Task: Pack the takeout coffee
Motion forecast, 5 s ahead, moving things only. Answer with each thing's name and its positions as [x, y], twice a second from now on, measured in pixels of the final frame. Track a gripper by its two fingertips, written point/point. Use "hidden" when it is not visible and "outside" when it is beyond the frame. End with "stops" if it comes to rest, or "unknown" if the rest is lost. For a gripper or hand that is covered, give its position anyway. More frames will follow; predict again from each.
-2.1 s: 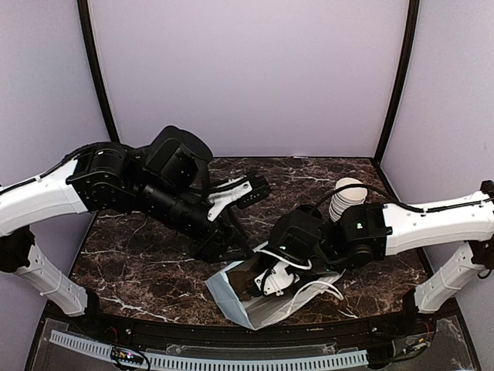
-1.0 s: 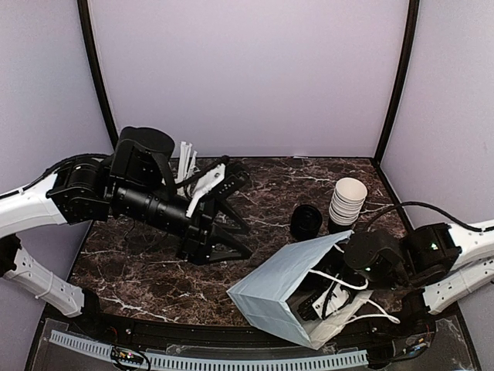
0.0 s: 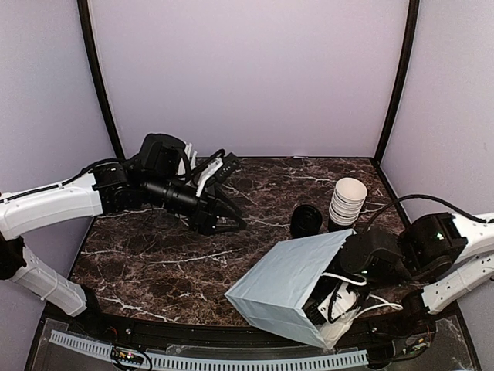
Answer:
light blue paper bag: [295, 288] [293, 288] [288, 284] [273, 265] [281, 261] [288, 261] [290, 260] [284, 255] [262, 236] [244, 226] [222, 220]
black lidded coffee cup: hidden hidden hidden hidden hidden hidden hidden hidden [272, 204] [281, 169] [292, 189]
brown cardboard cup carrier: hidden hidden hidden hidden hidden hidden hidden hidden [252, 241] hidden [208, 234]
robot's left gripper: [241, 214]/[245, 227] [240, 219]/[243, 230] [235, 223]/[237, 234] [210, 227]/[211, 240] [202, 222]/[204, 235] [247, 197]/[255, 205] [246, 219]/[252, 226] [248, 221]/[248, 222] [229, 207]/[229, 207] [207, 203]/[207, 203] [175, 200]/[175, 200]
robot's right gripper: [327, 291]/[311, 268] [319, 284]/[303, 261] [304, 285]/[286, 261] [278, 282]/[267, 259] [283, 280]/[274, 259] [288, 278]/[280, 255] [289, 275]/[282, 252] [280, 258]/[273, 232] [273, 216]/[266, 184] [270, 181]/[266, 143] [301, 192]/[299, 155]

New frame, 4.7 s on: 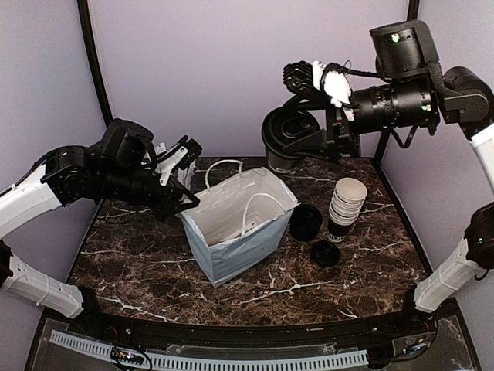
light blue paper bag: [237, 224] [207, 216] [206, 217] [209, 219] [209, 215] [204, 194] [199, 211] [194, 232] [191, 250] [194, 254] [200, 262]
black lidded coffee cup: [288, 138] [296, 238] [282, 250] [279, 263] [277, 261] [280, 264] stops
robot's left gripper: [197, 201]/[197, 201] [171, 200]/[172, 200] [169, 203]/[169, 203] [168, 207]/[168, 207] [168, 196]/[168, 196] [152, 163]/[152, 163] [151, 180]/[151, 180] [145, 188]/[160, 190] [139, 173]/[155, 180] [159, 179]/[165, 183] [133, 168]/[141, 179]
robot's right gripper: [286, 148]/[287, 109] [296, 248]/[290, 217] [277, 259]/[276, 233] [279, 271]/[279, 248] [278, 256]/[276, 221] [287, 243]/[282, 205] [291, 231]/[285, 191] [288, 225]/[281, 182] [230, 227]/[220, 187] [199, 205]/[199, 204] [196, 209]/[196, 209]

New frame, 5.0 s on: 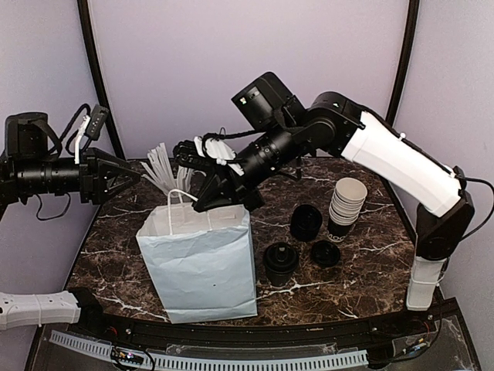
light blue paper bag: [200, 263] [193, 236] [186, 210] [186, 201] [186, 196] [185, 201] [184, 206] [205, 222] [220, 231] stops
robot's left gripper: [133, 166]/[141, 177] [173, 175]/[184, 185] [178, 133]/[178, 134] [177, 102]/[177, 102] [179, 110]/[180, 110] [179, 113]/[179, 113] [178, 114]/[178, 114] [173, 121]/[188, 134] [155, 141]/[169, 158] [181, 179]/[189, 185] [188, 188]/[192, 192]
robot's right gripper: [196, 209]/[196, 209] [196, 215]/[196, 215] [189, 178]/[189, 178] [183, 133]/[183, 132] [183, 136]/[183, 135] [182, 139]/[182, 139] [182, 146]/[182, 146] [192, 174]/[190, 145] [241, 173]/[236, 139] [279, 156]/[280, 125] [292, 146]/[295, 117]

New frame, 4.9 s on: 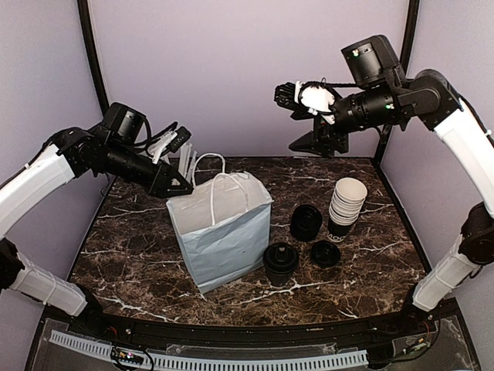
light blue paper bag: [220, 230] [215, 223] [207, 226] [207, 241] [210, 275] [215, 272] [209, 225] [206, 209] [205, 191] [197, 200] [188, 219]
brown cardboard cup carrier: hidden hidden [206, 243] [207, 255] [213, 264] [221, 267] hidden hidden hidden hidden hidden
robot's left gripper: [187, 187]/[192, 191] [186, 187]/[186, 188] [176, 195]/[177, 195] [179, 214]/[179, 214] [188, 255]/[188, 256] [189, 256]/[189, 256] [174, 195]/[174, 195] [174, 180]/[174, 180] [167, 148]/[167, 148] [159, 175]/[170, 174] [139, 154]/[164, 157]
robot's right gripper: [291, 147]/[294, 118] [306, 125]/[312, 100] [315, 121]/[322, 98] [312, 126]/[317, 104] [303, 140]/[307, 119] [302, 146]/[305, 125] [299, 152]/[302, 129] [301, 155]/[303, 132] [304, 155]/[305, 131] [306, 159]/[308, 135] [306, 166]/[306, 140]

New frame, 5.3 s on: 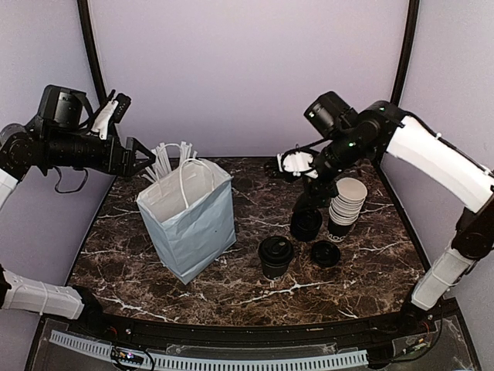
light blue paper bag: [188, 219] [188, 219] [188, 219] [188, 219] [188, 219] [188, 219] [188, 219] [188, 219] [188, 219] [195, 220] [206, 221]
black lidded coffee cup: [276, 257] [276, 257] [276, 257] [276, 257] [276, 252] [271, 209] [263, 159] [260, 134] [259, 135] [249, 148] [235, 174]
robot's left gripper: [128, 153]/[154, 158] [124, 166]/[150, 171] [129, 172]/[153, 177] [132, 175]/[155, 180] [133, 176]/[156, 181] [145, 183]/[162, 188] [157, 184]/[168, 189] [151, 155]/[165, 161] [160, 176]/[171, 181] [174, 186]/[174, 186] [184, 186]/[184, 186]
robot's right gripper: [295, 210]/[289, 182] [290, 259]/[275, 227] [283, 261]/[270, 235] [282, 261]/[270, 237] [280, 262]/[269, 240] [276, 209]/[268, 180] [267, 153]/[267, 119] [268, 142]/[271, 109] [267, 145]/[270, 112] [259, 150]/[261, 117] [246, 190]/[242, 154]

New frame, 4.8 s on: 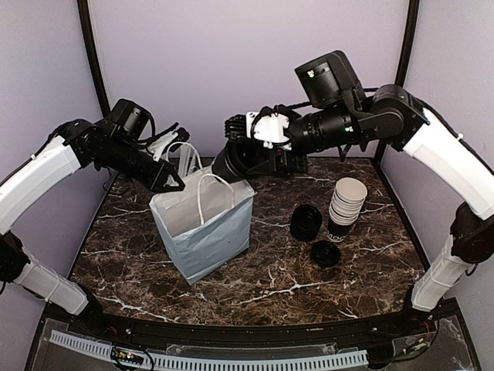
light blue paper bag: [204, 223] [215, 227] [226, 243] [237, 259] [244, 270] [244, 271] [244, 272] [244, 273] [244, 276] [242, 272] [239, 262]
black lidded coffee cup: [236, 162] [234, 190] [245, 212] [256, 235] [261, 251] [258, 256] [256, 259] [250, 263] hidden hidden hidden
brown cardboard cup carrier: hidden [214, 246] [221, 254] [227, 262] [232, 267] [234, 270] [235, 271] [235, 271] hidden hidden [228, 267]
robot's left gripper: [183, 187]/[183, 187] [200, 195]/[200, 195] [204, 191]/[209, 197] [184, 156]/[193, 169] [209, 211]/[222, 220] [223, 217]/[235, 225] [226, 223]/[237, 230] [229, 228]/[238, 234] [229, 230]/[238, 235] [228, 230]/[237, 235] [221, 225]/[229, 229]
robot's right gripper: [248, 172]/[247, 137] [243, 200]/[239, 165] [250, 228]/[242, 195] [278, 265]/[263, 233] [276, 269]/[260, 240] [269, 271]/[253, 244] [269, 275]/[254, 249] [264, 274]/[249, 249] [259, 270]/[245, 245] [256, 265]/[243, 239] [251, 263]/[238, 237]

